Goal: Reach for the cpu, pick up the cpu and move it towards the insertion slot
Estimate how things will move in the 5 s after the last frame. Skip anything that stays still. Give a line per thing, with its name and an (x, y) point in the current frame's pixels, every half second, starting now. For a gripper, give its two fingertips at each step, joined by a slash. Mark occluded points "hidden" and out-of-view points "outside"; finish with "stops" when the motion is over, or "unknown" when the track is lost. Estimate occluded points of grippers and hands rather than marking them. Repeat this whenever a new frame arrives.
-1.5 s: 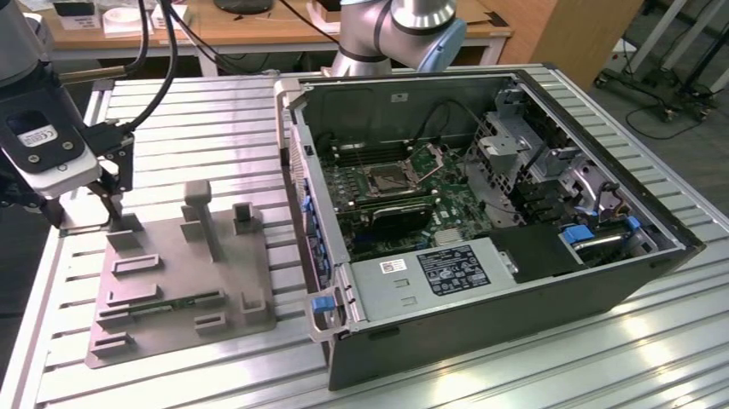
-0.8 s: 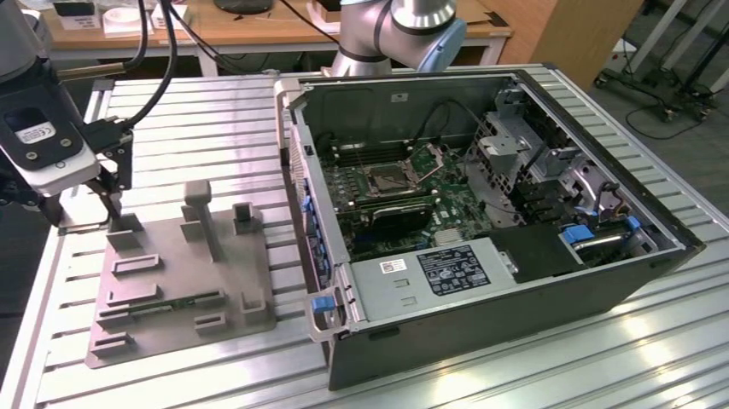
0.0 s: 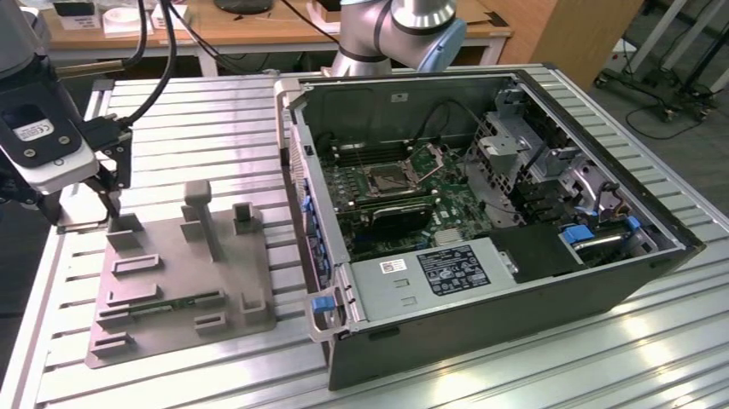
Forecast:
silver square CPU: (82, 210) (81, 209) (81, 207) (80, 206) (79, 204) (77, 201) (75, 199) (73, 196) stops
gripper: (153, 257)/(108, 264) (152, 256)/(108, 263) (152, 255)/(107, 262) (151, 254)/(107, 261) (151, 253)/(106, 260) (150, 251)/(104, 258) (149, 248)/(103, 255) (148, 246)/(102, 253) stops

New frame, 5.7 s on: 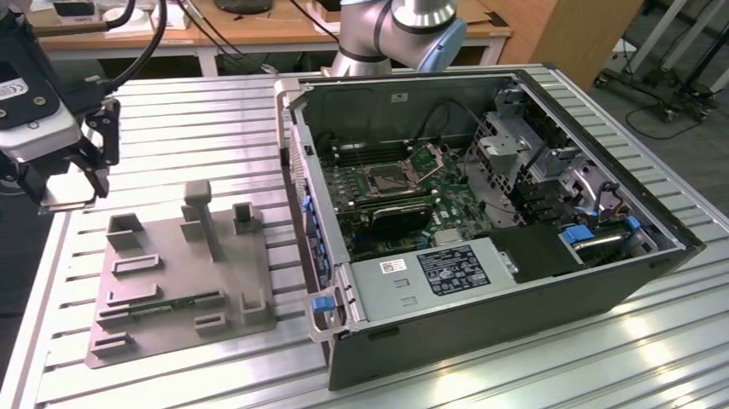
silver square CPU: (68, 190) (66, 185) (62, 180) (59, 175) (54, 170) (51, 165) (47, 160) (47, 159) (48, 159) (53, 159) (58, 158)
gripper: (146, 241)/(99, 248) (144, 238)/(97, 244) (142, 233)/(94, 240) (141, 230)/(92, 236) (139, 226)/(90, 233) (137, 221)/(87, 228) (135, 217)/(85, 224) (135, 217)/(85, 223) (135, 217)/(85, 223) (137, 216)/(87, 223) (143, 216)/(93, 222)

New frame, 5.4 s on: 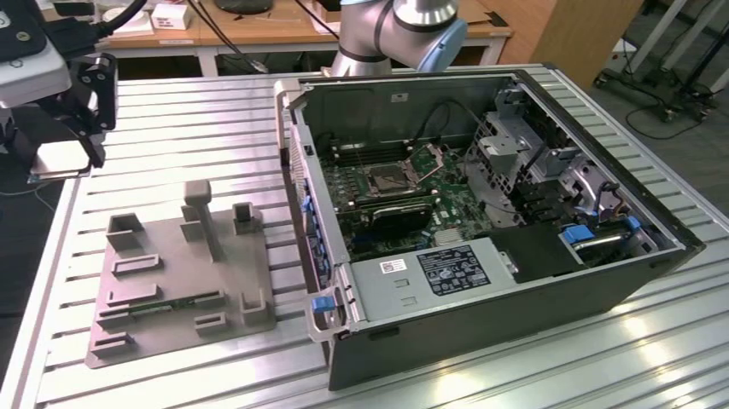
silver square CPU: (62, 158) (66, 157) (70, 157) (75, 157) (78, 157) (82, 156) (85, 156) (87, 156) (89, 156) (92, 155) (95, 155)
gripper: (147, 215)/(97, 222) (151, 215)/(101, 221) (154, 214)/(105, 221) (158, 214)/(109, 220) (161, 213)/(112, 220) (164, 213)/(115, 220) (166, 213)/(117, 219) (168, 213)/(119, 219) (169, 212)/(121, 219) stops

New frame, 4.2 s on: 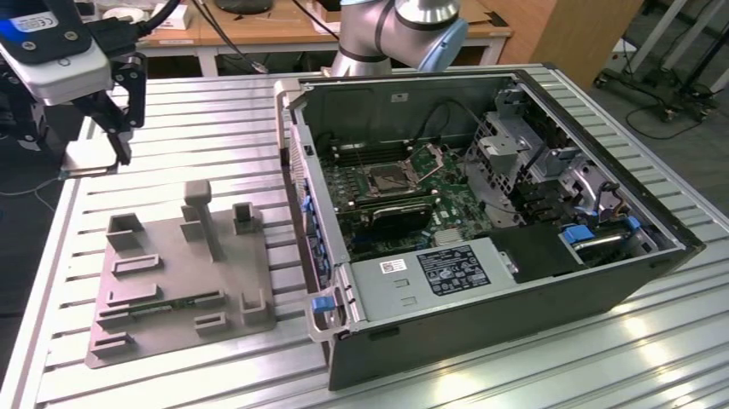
silver square CPU: (90, 156) (93, 155) (96, 155) (99, 155) (102, 154) (104, 153) (107, 153) (110, 153) stops
gripper: (170, 212)/(122, 219) (172, 212)/(124, 218) (175, 212)/(127, 218) (178, 211)/(130, 218) (181, 211)/(133, 217) (183, 211)/(135, 217) (185, 211)/(137, 217) (187, 210)/(139, 217) stops

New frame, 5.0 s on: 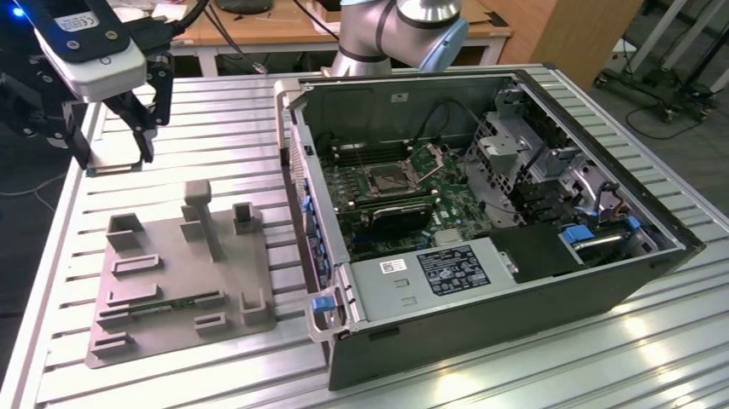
silver square CPU: (114, 152) (117, 152) (119, 152) (121, 152) (122, 152) (124, 151) (125, 151) (127, 151) (128, 151) stops
gripper: (191, 210)/(144, 216) (193, 209)/(146, 216) (195, 209)/(148, 215) (197, 209)/(150, 215) (198, 209)/(152, 215) (199, 209)/(153, 215) (200, 209)/(154, 215) (201, 208)/(155, 215) (202, 208)/(156, 215) (205, 208)/(158, 214) (208, 208)/(162, 214)

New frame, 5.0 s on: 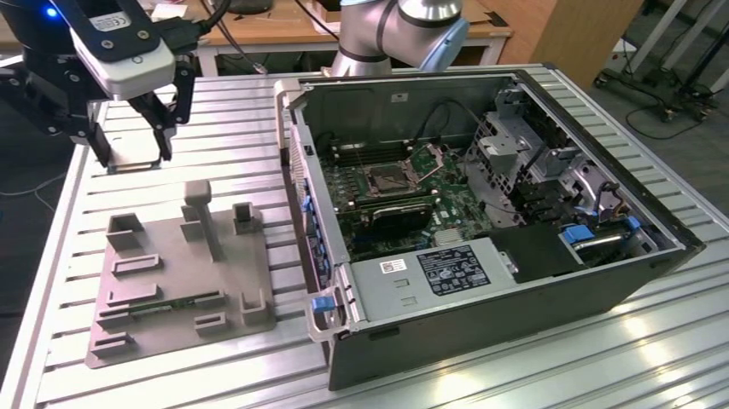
silver square CPU: (133, 151) (138, 150) (142, 150) (147, 149) (152, 149) (155, 149) (158, 149) (161, 149) (166, 148) (171, 148) (173, 148)
gripper: (208, 208)/(162, 214) (212, 207)/(166, 213) (215, 207)/(170, 213) (219, 206)/(173, 212) (223, 206)/(178, 212) (226, 205)/(181, 211) (229, 205)/(184, 211) (231, 205)/(186, 211) (235, 204)/(190, 210) (238, 204)/(194, 210) (242, 203)/(198, 209)

